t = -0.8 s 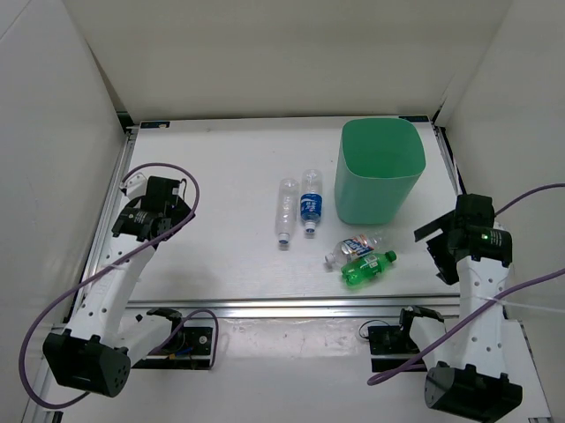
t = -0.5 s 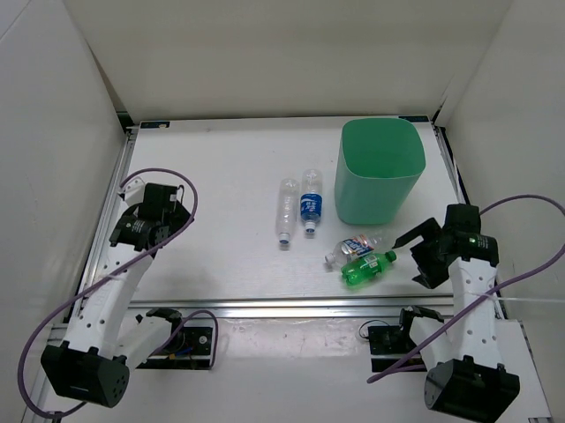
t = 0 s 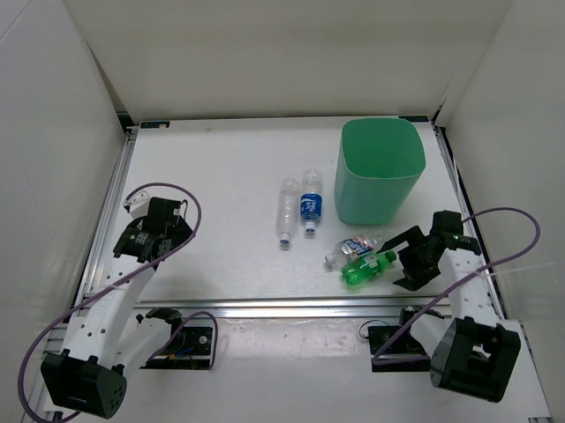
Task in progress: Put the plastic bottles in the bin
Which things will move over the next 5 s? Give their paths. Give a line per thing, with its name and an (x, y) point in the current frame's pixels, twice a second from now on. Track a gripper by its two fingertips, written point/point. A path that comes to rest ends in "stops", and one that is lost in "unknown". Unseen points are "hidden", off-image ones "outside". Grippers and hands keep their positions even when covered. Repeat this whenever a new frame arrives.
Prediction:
green plastic bottle: (367, 268) (367, 277) (381, 239) (391, 182) hidden hidden (356, 172) stops
clear bottle with blue and orange label: (357, 249) (357, 249) (357, 249) (357, 249) (357, 249) (357, 249) (357, 249) (357, 249) (368, 251) (416, 160) (379, 146)
robot's left gripper: (155, 253)/(182, 234) (156, 254)/(184, 235) (155, 256)/(183, 237) (157, 257)/(185, 238) (159, 255)/(187, 237) (164, 255)/(190, 236) (172, 264)/(199, 246) (174, 265)/(201, 248) (175, 266)/(203, 250) (175, 254)/(204, 239) (201, 213)/(232, 204)
robot's right gripper: (379, 253)/(394, 281) (379, 262)/(387, 278) (397, 234)/(403, 245) (432, 124)/(438, 136) (416, 125)/(435, 154) (374, 231)/(388, 257) (359, 232)/(375, 258) (358, 232)/(374, 257) (366, 246)/(377, 264) (422, 154)/(437, 176) (399, 116)/(423, 140)

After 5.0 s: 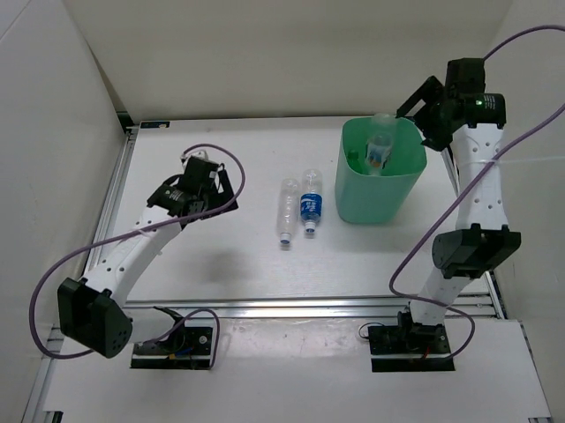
clear unlabelled bottle: (287, 211) (287, 211) (286, 208) (304, 131) (350, 112) (381, 153) (380, 156) (376, 155) (380, 155) (380, 155) (373, 157)
clear bottle with blue label: (311, 201) (311, 201) (311, 201) (311, 201) (311, 201) (311, 201) (311, 201) (311, 201) (309, 195) (319, 92) (369, 117)
robot's left gripper: (202, 213)/(232, 204) (263, 193)/(291, 190) (279, 206)/(297, 204) (286, 124)/(303, 116) (352, 85)/(368, 76) (300, 124)/(328, 117) (285, 174)/(308, 169) (297, 193)/(320, 190) (310, 202)/(320, 199) (302, 79)/(314, 75) (368, 118)/(392, 122)
robot's right gripper: (399, 116)/(423, 140) (416, 136)/(441, 162) (421, 146)/(449, 170) (417, 151)/(445, 175) (416, 153)/(444, 175) (418, 159)/(447, 181) (414, 158)/(442, 180) (419, 161)/(449, 182) (420, 164)/(450, 186) (416, 168)/(446, 189) (425, 156)/(455, 178)

